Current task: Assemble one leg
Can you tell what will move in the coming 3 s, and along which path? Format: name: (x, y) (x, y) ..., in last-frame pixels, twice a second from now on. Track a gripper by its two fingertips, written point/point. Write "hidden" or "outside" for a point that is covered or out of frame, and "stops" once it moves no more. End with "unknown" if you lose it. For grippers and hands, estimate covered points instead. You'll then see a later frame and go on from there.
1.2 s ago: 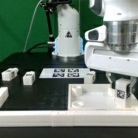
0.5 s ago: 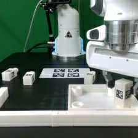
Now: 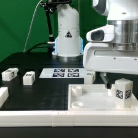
white table leg with tags: (124, 93) (124, 93) (123, 94) (122, 94) (124, 93) (120, 93) (116, 94)
white square tabletop: (101, 99) (101, 99) (100, 98) (99, 98) (100, 99) (97, 98) (95, 98)
gripper: (112, 89)/outside (111, 91)/(137, 89) (115, 92)/(129, 89) (117, 91)/(127, 90) (117, 91)/(130, 90) (113, 89)/(125, 92) (108, 89)/(122, 92)

